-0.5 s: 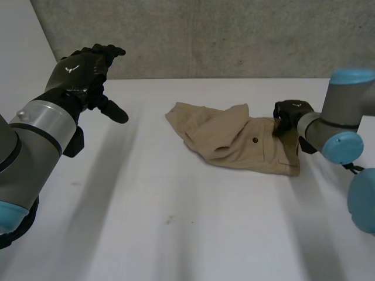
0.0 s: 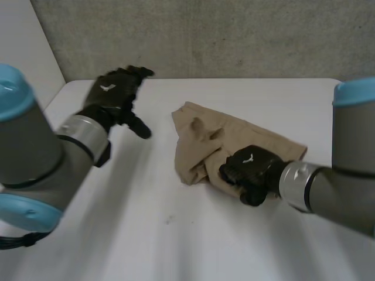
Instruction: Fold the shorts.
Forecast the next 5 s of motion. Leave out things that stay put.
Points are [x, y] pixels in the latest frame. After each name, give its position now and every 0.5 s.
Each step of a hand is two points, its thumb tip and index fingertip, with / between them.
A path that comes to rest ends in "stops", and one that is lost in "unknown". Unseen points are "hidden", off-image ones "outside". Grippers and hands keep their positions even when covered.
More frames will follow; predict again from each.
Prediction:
khaki shorts: [231, 148] [223, 129] [214, 109] [204, 79] [191, 32] [191, 132] [209, 182] [204, 180] [201, 177] stops
left robot hand: [148, 135]/[152, 73] [136, 101]/[138, 60] [125, 67]/[124, 46] [118, 47]/[115, 38] outside [121, 156]/[124, 140] [111, 239]/[128, 208] [127, 179]/[144, 137] [131, 162]/[141, 137] [127, 172]/[138, 138] [123, 205]/[136, 168]
right robot hand: [244, 197]/[224, 177] [269, 141]/[253, 121] [295, 85]/[282, 66] [311, 52]/[299, 32] outside [252, 145]/[240, 125] [281, 228]/[256, 206] [278, 221]/[252, 197] [277, 223]/[253, 199] [276, 222]/[252, 196] [277, 215]/[255, 187]

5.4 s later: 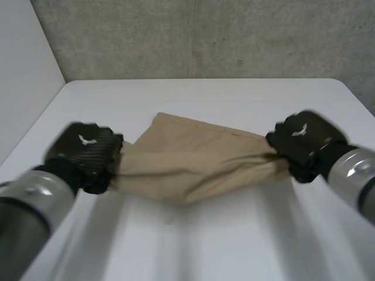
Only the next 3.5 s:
khaki shorts: [198, 160] [207, 190] [226, 171] [224, 170] [226, 171] [218, 181] [212, 184] [212, 184]
left robot hand: [108, 184]/[120, 152] [114, 172]/[127, 140] [157, 136]/[167, 104] [151, 170]/[163, 123] [144, 185]/[157, 129] [139, 169]/[150, 110] [175, 180]/[187, 126] [173, 154]/[184, 96]
right robot hand: [293, 174]/[272, 146] [304, 176]/[283, 150] [288, 148]/[278, 119] [292, 178]/[286, 153] [282, 181]/[270, 156] [195, 180]/[183, 154] [232, 187]/[218, 146] [264, 143]/[251, 91]

